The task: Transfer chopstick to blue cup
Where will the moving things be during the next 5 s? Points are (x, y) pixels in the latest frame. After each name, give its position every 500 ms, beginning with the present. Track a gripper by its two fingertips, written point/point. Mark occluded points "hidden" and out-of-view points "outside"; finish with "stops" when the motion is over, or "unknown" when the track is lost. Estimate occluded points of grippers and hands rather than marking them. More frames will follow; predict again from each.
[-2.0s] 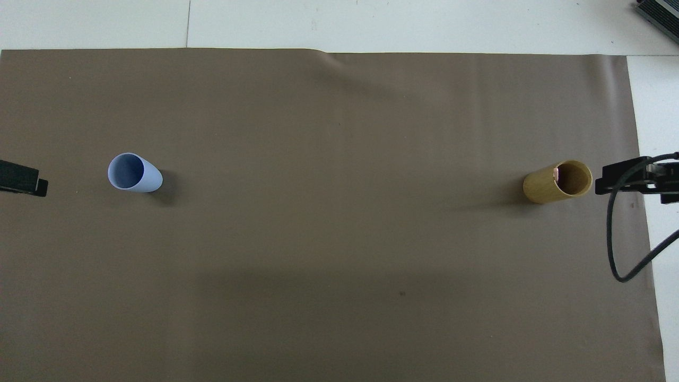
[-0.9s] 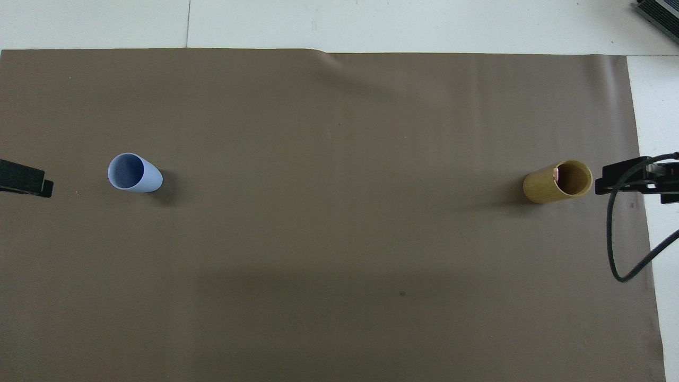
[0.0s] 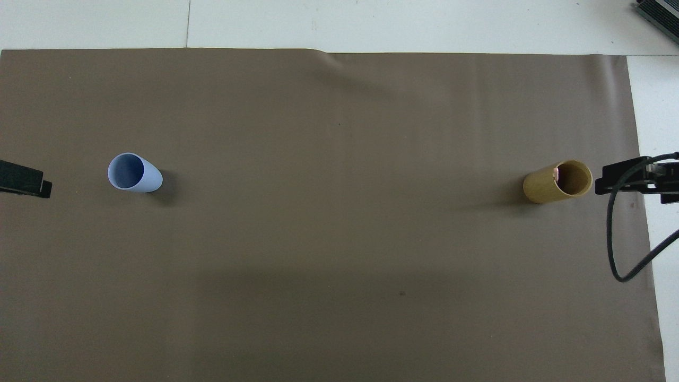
blue cup: (135, 173) (135, 173) (135, 173) (135, 173) (135, 173) (135, 173) (135, 173) (135, 173) (140, 173) (152, 175) (222, 186)
robot's left gripper: (42, 190)/outside (43, 190)/outside (43, 191)/outside (46, 191)/outside (46, 183)/outside (80, 171)/(22, 170) (104, 167)/(56, 170) (130, 172)/(89, 173) (118, 170)/(101, 171) (114, 172)/(112, 173) (201, 182)/(199, 182)

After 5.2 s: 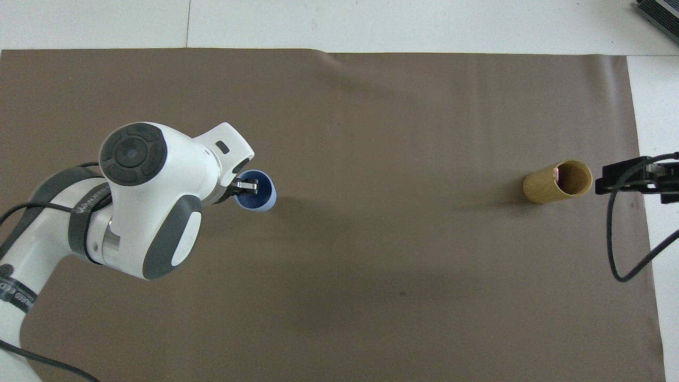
blue cup: (255, 191) (328, 219) (349, 228) stops
robot's left gripper: (234, 189)/(232, 189) (310, 218)/(308, 218) (332, 225)/(330, 225) (341, 228)/(323, 227) (316, 223)/(271, 221) (195, 194)/(142, 193) (99, 188)/(35, 186) (69, 185)/(3, 182) stops
robot's right gripper: (661, 196)/(600, 187) (661, 196)/(600, 187) (661, 196)/(600, 187) (661, 196)/(600, 187) (661, 196)/(600, 187) (663, 198)/(601, 190) (659, 170)/(604, 188) (604, 153)/(582, 197) (588, 164)/(575, 205) (560, 168)/(547, 207) (552, 175)/(544, 198)

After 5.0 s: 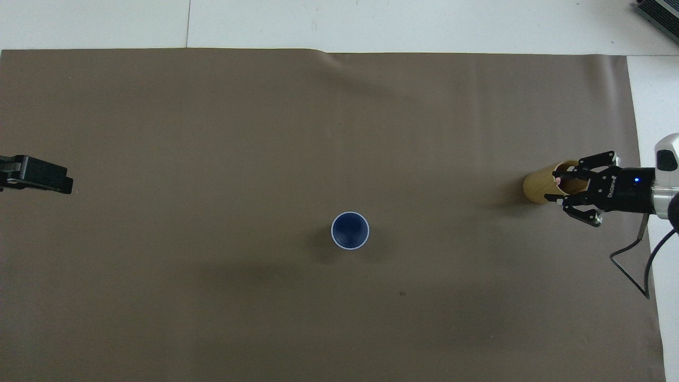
pink chopstick: (555, 178) (559, 196) (561, 188) (582, 181) (545, 180) (460, 189) (387, 189) (368, 188) (365, 192) (358, 205) (352, 213)
tan cylindrical holder: (558, 181) (561, 210) (564, 190) (567, 192) stops
robot's right gripper: (552, 175)/(544, 197) (553, 178)/(551, 182) (556, 172)/(555, 177) (575, 164)/(573, 169) (547, 144)/(544, 147) (454, 155)/(449, 156) (385, 153)/(380, 153) (375, 153)/(370, 153) (371, 158)/(367, 158) (360, 175)/(354, 175) (372, 179)/(339, 180)

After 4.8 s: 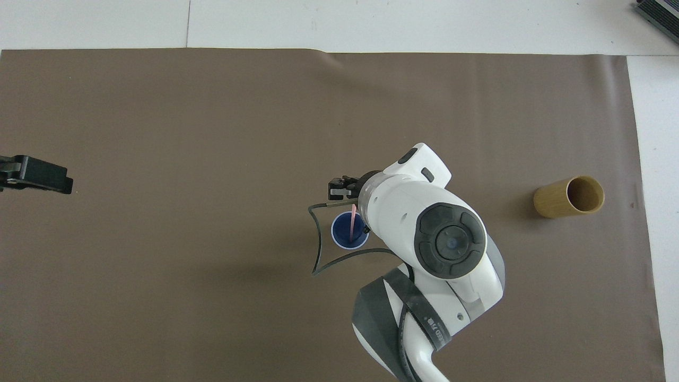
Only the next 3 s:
robot's right gripper: (365, 179)/(346, 180) (384, 174)/(338, 174) (460, 159)/(408, 154) (571, 169)/(512, 163) (642, 184)/(583, 172) (669, 193)/(610, 184) (671, 192)/(609, 188)

